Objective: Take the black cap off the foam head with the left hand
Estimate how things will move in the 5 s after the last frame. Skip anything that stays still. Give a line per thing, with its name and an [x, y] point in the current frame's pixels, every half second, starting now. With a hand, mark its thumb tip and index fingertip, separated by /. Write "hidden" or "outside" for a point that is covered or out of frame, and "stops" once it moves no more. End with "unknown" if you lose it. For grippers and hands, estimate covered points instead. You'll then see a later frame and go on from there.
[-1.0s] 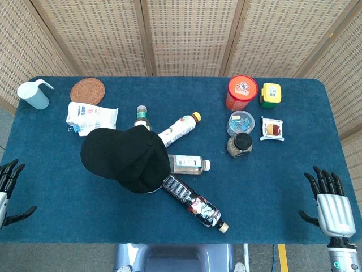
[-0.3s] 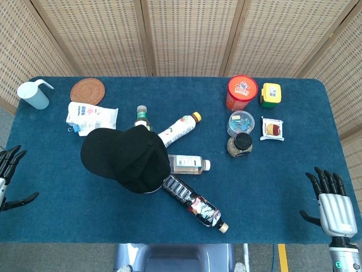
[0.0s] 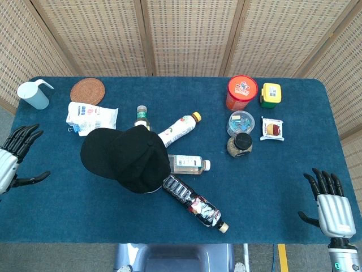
black cap: [128, 158] [128, 158] [128, 158] [129, 158] [130, 157] [134, 149] [141, 135] [133, 118] [105, 103] [69, 93] [93, 88]
left robot hand: [50, 172]/[43, 131] [76, 148]/[79, 116] [85, 151]/[98, 119] [89, 145]/[103, 129] [91, 141]/[100, 130] [95, 137]/[100, 126] [102, 132]/[105, 122] [93, 122]/[94, 112] [63, 112]/[63, 102] [29, 105]/[27, 97] [60, 104]/[58, 99]
right robot hand: [299, 212]/[304, 174] [299, 211]/[305, 173] [298, 212]/[304, 173] [298, 213]/[304, 174] [297, 213]/[303, 175] [296, 214]/[302, 176] [296, 215]/[301, 176] [296, 215]/[300, 176] stops

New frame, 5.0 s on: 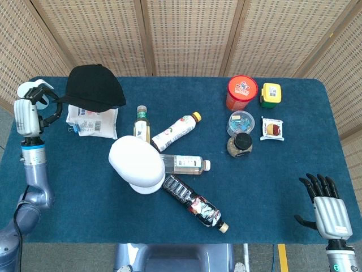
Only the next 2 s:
black cap: [93, 88] [109, 105] stops
left robot hand: [60, 104]/[58, 99] [79, 118]/[78, 103] [74, 136]/[60, 103] [50, 170]/[28, 128] [36, 191]/[15, 148]

